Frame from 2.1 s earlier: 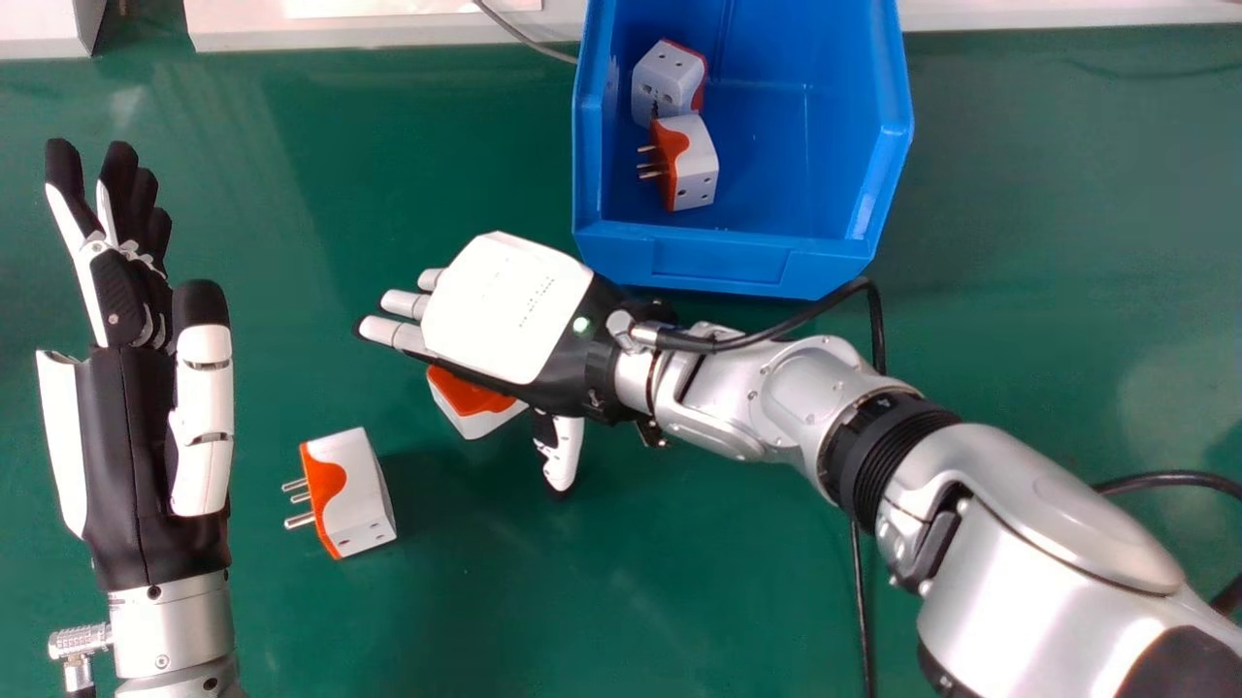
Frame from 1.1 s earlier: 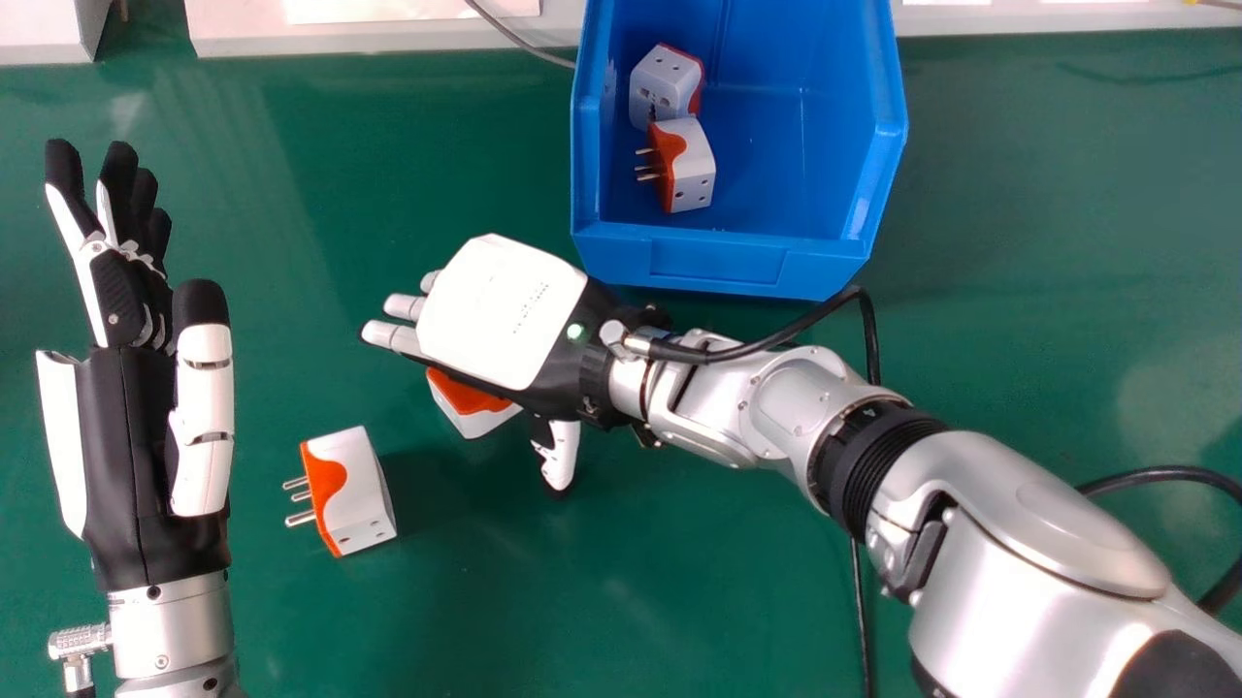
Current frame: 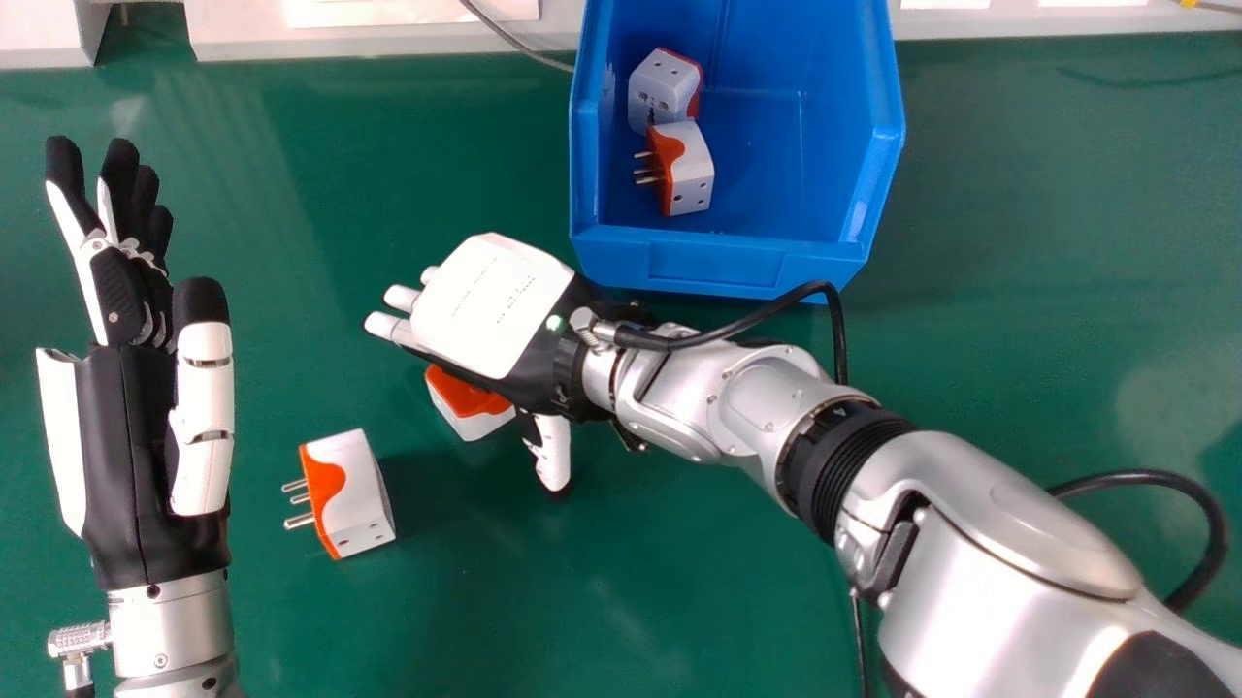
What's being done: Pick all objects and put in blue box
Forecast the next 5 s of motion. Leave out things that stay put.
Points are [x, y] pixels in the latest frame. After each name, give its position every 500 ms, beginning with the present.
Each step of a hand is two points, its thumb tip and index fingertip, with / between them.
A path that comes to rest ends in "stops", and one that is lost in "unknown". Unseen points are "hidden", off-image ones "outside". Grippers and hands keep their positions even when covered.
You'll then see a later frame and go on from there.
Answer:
white and orange plug adapter: [470, 388] [468, 388] [495, 407] [514, 421] [530, 392] [552, 294] [570, 157] [624, 47] [681, 50] [724, 116] [766, 183]
white and orange plug adapter: [677, 167] [673, 167] [670, 167] [673, 166] [680, 162] [685, 157] [687, 157] [688, 157] [683, 151] [673, 142] [664, 132]
left robot hand: [198, 285]/[60, 144] [198, 285]/[60, 144] [200, 285]/[60, 144] [201, 288]/[62, 145] [205, 289]/[64, 144] [208, 296]/[65, 148] [215, 310]/[69, 156] stops
right robot hand: [555, 493]/[369, 330] [553, 489]/[371, 330] [541, 485]/[417, 401] [545, 485]/[448, 414] [554, 454]/[472, 378] [558, 356]/[499, 256] [552, 232]/[514, 87] [593, 114]/[575, 8] [628, 62]/[605, 0] [635, 51]/[595, 0] [643, 41]/[584, 0]

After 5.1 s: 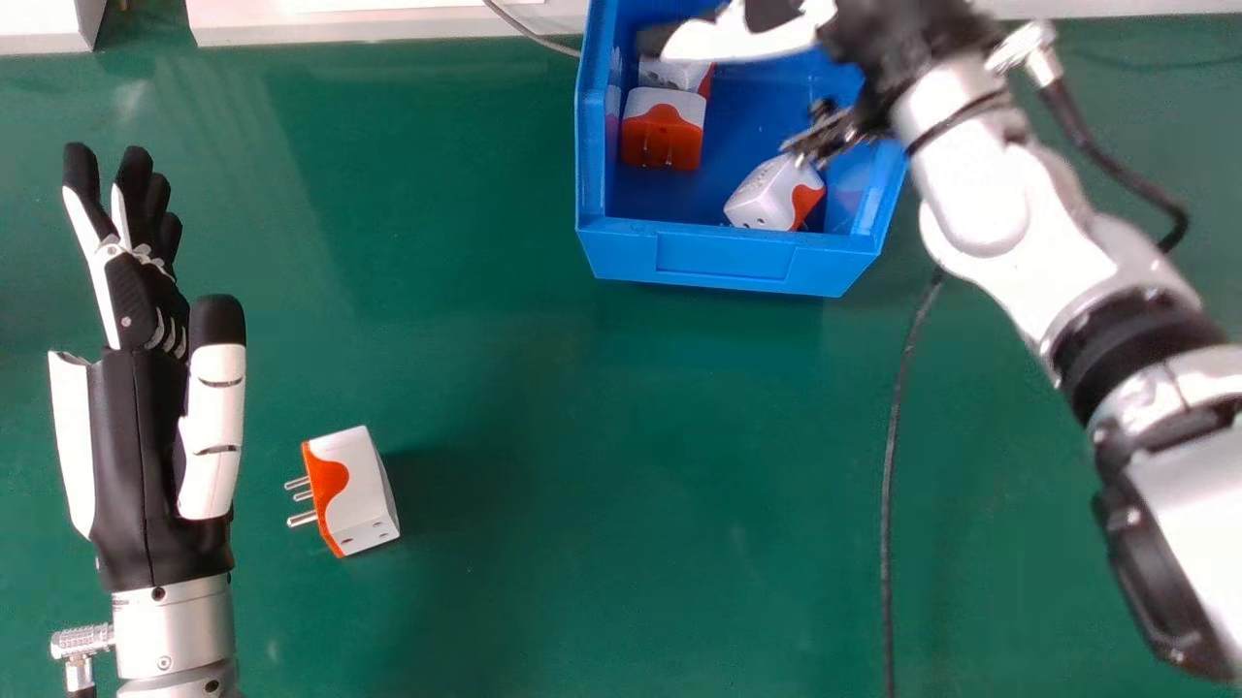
left robot hand: [217, 304]/[78, 149] [185, 306]/[45, 174] [153, 308]/[13, 199] [119, 305]/[0, 204] [85, 300]/[0, 196] [88, 320]/[0, 163] [109, 332]/[0, 151] stops
right robot hand: [644, 39]/[582, 0] [549, 232]/[433, 89] [453, 425]/[285, 178] [420, 536]/[213, 275] [427, 594]/[194, 377] [444, 611]/[215, 427] [446, 611]/[215, 456] [427, 591]/[192, 444] [432, 587]/[203, 446] [465, 593]/[236, 476] [490, 591]/[261, 486]

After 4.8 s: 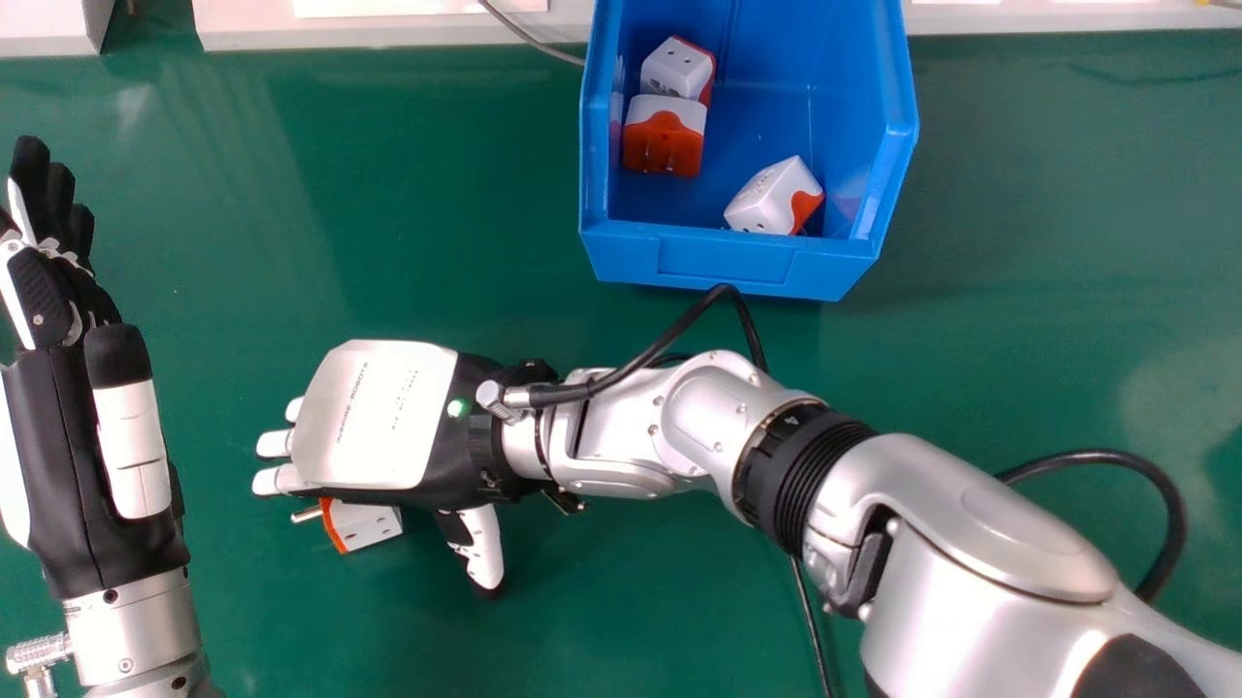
white and orange plug adapter: [353, 491] [355, 487] [358, 484] [373, 495] [396, 515] [419, 535] [420, 517] [423, 460] [462, 314] [538, 188] [629, 72]
right robot hand: [489, 591]/[260, 489] [491, 589]/[262, 483] [495, 585]/[270, 476] [491, 577]/[296, 484] [480, 566]/[332, 502] [470, 554]/[369, 520] [472, 537]/[374, 500] [470, 492]/[377, 435] [494, 373]/[418, 273] [560, 252]/[500, 137] [635, 142]/[594, 12]

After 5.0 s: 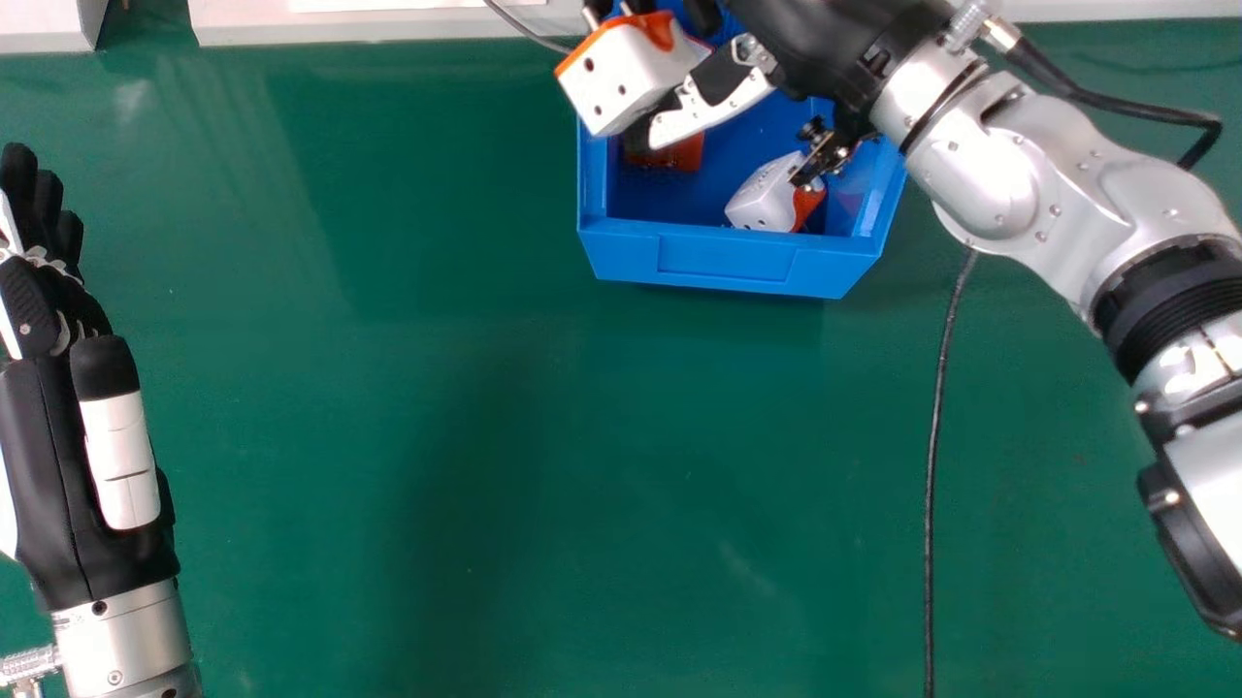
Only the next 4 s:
white and orange plug adapter: [629, 72] [683, 39] [724, 31] [724, 23] [707, 66] [702, 157] [699, 179] [695, 181] [691, 184]
left robot hand: [101, 343]/[0, 161] [103, 341]/[0, 157] [105, 334]/[0, 149] [111, 329]/[0, 151] [122, 325]/[0, 145] [130, 325]/[0, 142] [181, 340]/[70, 160] [242, 358]/[158, 184] [303, 376]/[246, 207]
right robot hand: [635, 142]/[594, 12] [685, 110]/[650, 0] [724, 99]/[691, 0] [730, 89]/[697, 0] [730, 124]/[699, 19] [742, 128]/[696, 5] [793, 215]/[764, 67] [854, 325]/[849, 151] [914, 436]/[935, 235]

